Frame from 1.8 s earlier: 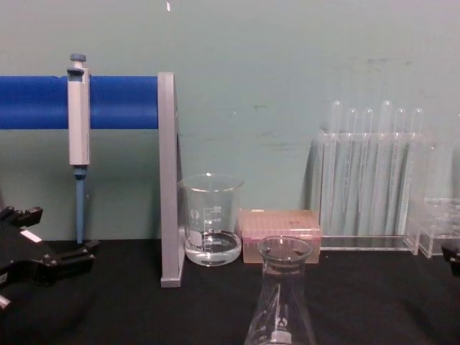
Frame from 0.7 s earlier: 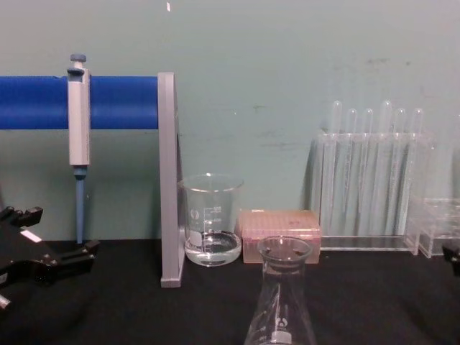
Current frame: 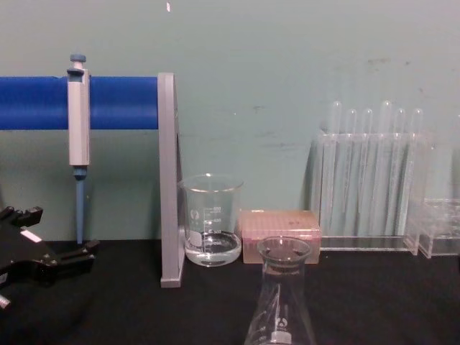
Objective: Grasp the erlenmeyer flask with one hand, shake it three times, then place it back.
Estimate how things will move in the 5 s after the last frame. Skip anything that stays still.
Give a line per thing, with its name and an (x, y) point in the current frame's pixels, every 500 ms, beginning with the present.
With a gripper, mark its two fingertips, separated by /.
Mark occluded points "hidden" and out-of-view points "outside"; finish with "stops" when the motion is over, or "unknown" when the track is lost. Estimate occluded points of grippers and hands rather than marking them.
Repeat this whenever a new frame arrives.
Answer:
robot's right gripper: outside (427, 271)/outside (359, 283)/(392, 231) (322, 280)/(354, 232) (297, 285)/(328, 240) (274, 291)/(305, 247) (261, 292)/(293, 250) (254, 291)/(286, 250) stops

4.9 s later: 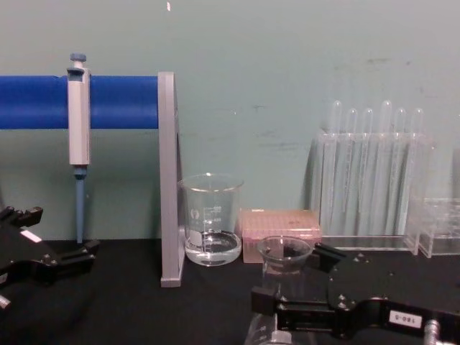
glass erlenmeyer flask: (282, 322) (282, 322) (282, 321) (283, 321) (289, 297) (303, 237) (317, 178) (303, 169) (281, 173) (201, 180) (270, 165)
robot's right gripper: (253, 293)/(285, 251) (254, 290)/(282, 253) (261, 280)/(276, 261) (261, 280)/(276, 261) (265, 270)/(279, 252) (281, 199)/(298, 185) (303, 112)/(323, 102) (307, 106)/(327, 97) (268, 111)/(287, 103) (186, 111)/(208, 102) (250, 99)/(272, 92)

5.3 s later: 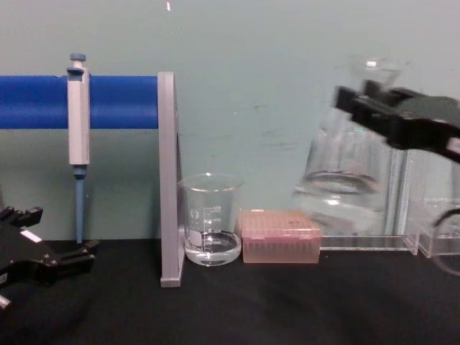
glass erlenmeyer flask: (349, 154) (431, 159) (340, 165) (249, 180) (267, 175) (354, 166) (441, 157) (387, 167) (333, 177) (279, 186) (280, 220)
robot's right gripper: (347, 93)/(370, 87) (430, 97)/(455, 92) (325, 105)/(347, 100) (224, 116)/(247, 109) (263, 104)/(285, 98) (424, 91)/(448, 86) (441, 96)/outside (345, 105)/(367, 100) (274, 118)/(295, 112) (266, 121)/(287, 115) (261, 154)/(280, 146)

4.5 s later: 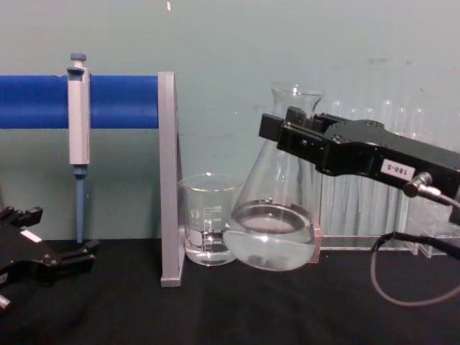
glass erlenmeyer flask: (279, 186) (280, 220) (281, 255) (282, 289) (281, 299) (281, 308) (282, 312) stops
robot's right gripper: (266, 121)/(287, 115) (261, 154)/(280, 146) (264, 204)/(282, 193) (262, 232)/(279, 220) (261, 246)/(278, 233) (260, 257)/(278, 244) (261, 263)/(278, 250) (260, 266)/(277, 253) (260, 267)/(277, 253) (257, 273)/(281, 254) (251, 278)/(289, 248)

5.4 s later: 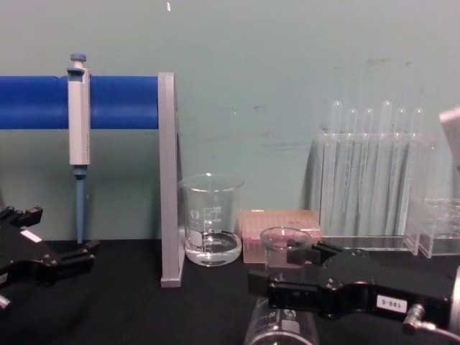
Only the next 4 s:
robot's right gripper: (250, 277)/(288, 247) (250, 277)/(288, 247) (264, 288)/(300, 255) (320, 274)/(357, 245) (367, 165)/(416, 152) (390, 202)/(446, 194) (387, 252)/(442, 243) (388, 255)/(442, 246) (388, 256)/(442, 247)

